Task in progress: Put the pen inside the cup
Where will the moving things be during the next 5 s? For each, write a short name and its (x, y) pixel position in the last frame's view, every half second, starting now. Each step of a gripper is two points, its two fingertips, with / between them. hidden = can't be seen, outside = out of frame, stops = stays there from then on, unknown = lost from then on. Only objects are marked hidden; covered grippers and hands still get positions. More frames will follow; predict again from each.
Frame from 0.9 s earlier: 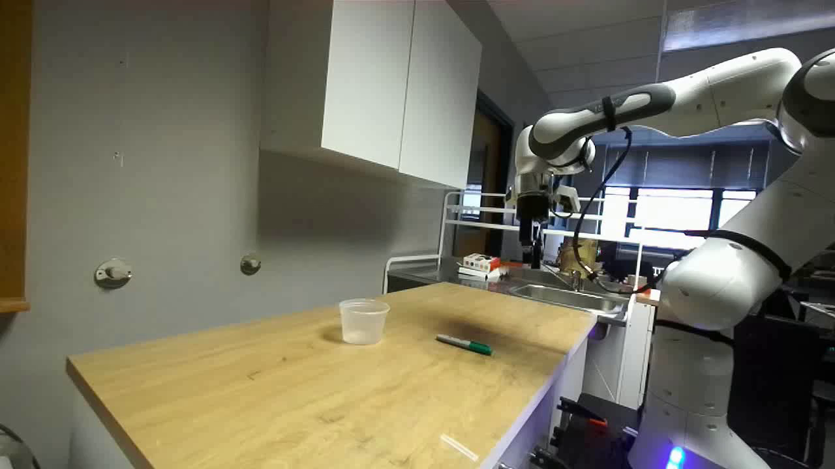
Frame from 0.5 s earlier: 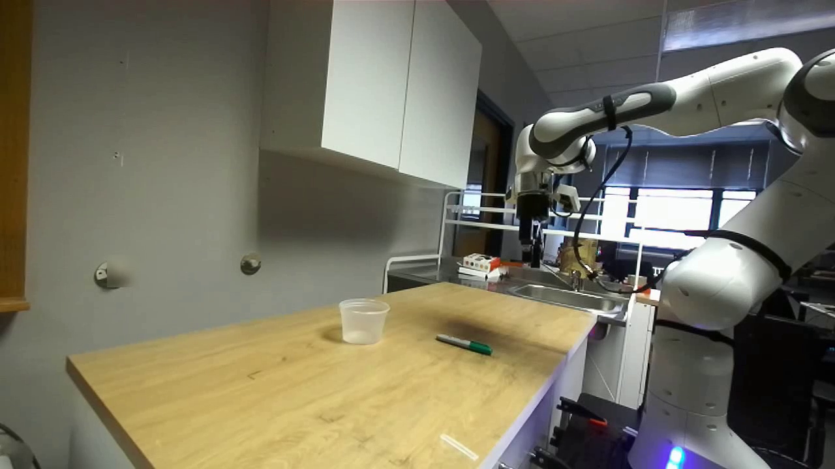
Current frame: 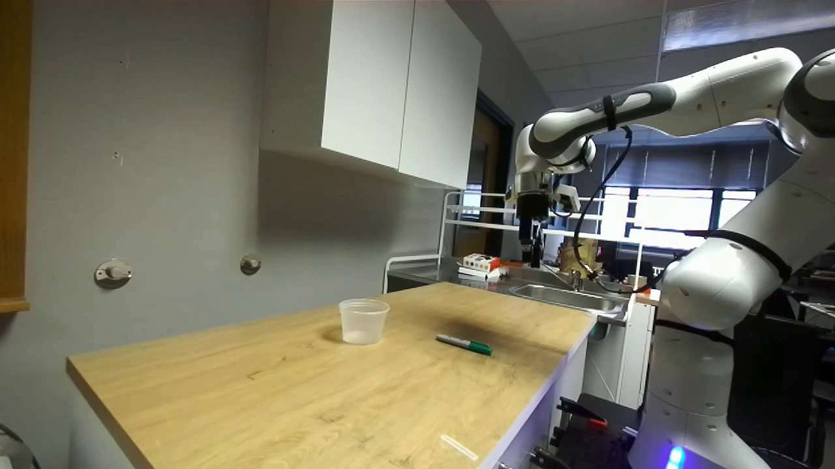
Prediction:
green-capped marker pen: (465, 344) (465, 344) (465, 344) (465, 344) (465, 344) (465, 344) (465, 344) (469, 341) (465, 324) (449, 276) (415, 250)
gripper: (535, 267)/(527, 263) (535, 267)/(528, 263) (522, 270)/(512, 267) (495, 283)/(479, 284) (475, 300)/(456, 305) (469, 321)/(452, 330) (465, 337)/(452, 346) (459, 337)/(455, 340) (455, 321)/(452, 323) (444, 271)/(439, 271) (413, 243)/(407, 241)

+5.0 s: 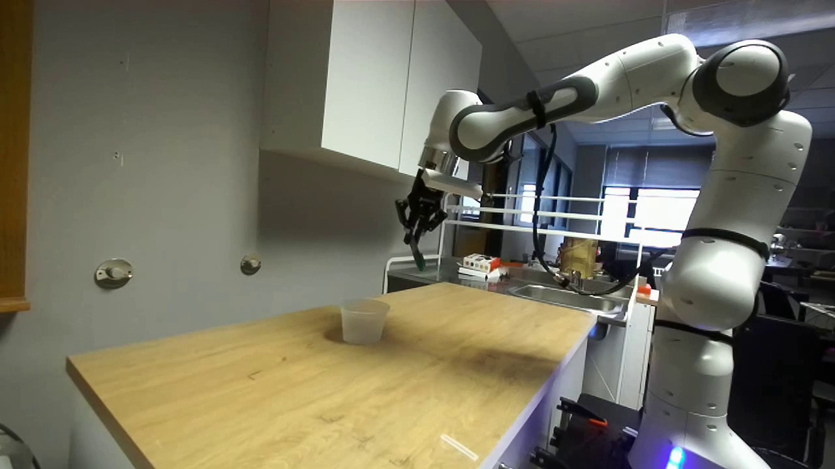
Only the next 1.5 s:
green-capped marker pen: (415, 250) (380, 258) (358, 286) (361, 309)
gripper: (413, 243)/(407, 241) (378, 248)/(372, 247) (355, 276)/(349, 276) (362, 280)/(345, 282)

